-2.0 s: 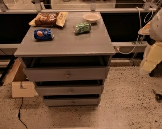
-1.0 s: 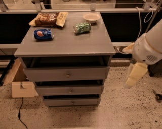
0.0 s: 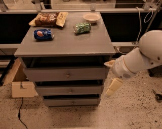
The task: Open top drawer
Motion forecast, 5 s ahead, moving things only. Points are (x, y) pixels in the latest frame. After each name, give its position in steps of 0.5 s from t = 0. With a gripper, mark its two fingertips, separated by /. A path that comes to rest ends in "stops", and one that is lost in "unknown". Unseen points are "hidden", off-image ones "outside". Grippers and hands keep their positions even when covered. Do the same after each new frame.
robot gripper: (104, 64)/(107, 96) (99, 66)/(101, 96) (94, 64)/(97, 93) (90, 63)/(93, 90) (87, 62)/(90, 88) (84, 63)/(88, 86) (83, 64)/(86, 85) (83, 66)/(85, 79) (84, 68)/(85, 75) stops

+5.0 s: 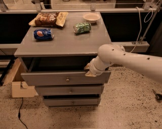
gray wooden drawer: (67, 72) (67, 72) (67, 72) (67, 72) (67, 72) (67, 73) (66, 75) stops
robot gripper: (84, 69)/(86, 75) (84, 69)/(86, 81) (84, 65)/(89, 89) (82, 65)/(88, 90) (83, 68)/(88, 89) (84, 71)/(87, 86) (86, 75)/(88, 84) (86, 75)/(88, 84) (87, 75)/(89, 85) (87, 74)/(90, 87) (88, 71)/(94, 94)

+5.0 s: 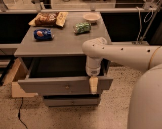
gray wooden drawer: (66, 75) (66, 76) (66, 76) (66, 77) (66, 79) (66, 80) (66, 81) (66, 81) stops
robot gripper: (88, 71)/(94, 94) (91, 73)/(96, 94) (94, 75)/(98, 94) (97, 78)/(99, 94) (97, 81)/(100, 94) (98, 84)/(101, 94) (99, 85)/(101, 95) (99, 85)/(101, 95) (99, 85)/(102, 96) (101, 83)/(104, 100) (103, 79)/(107, 102)

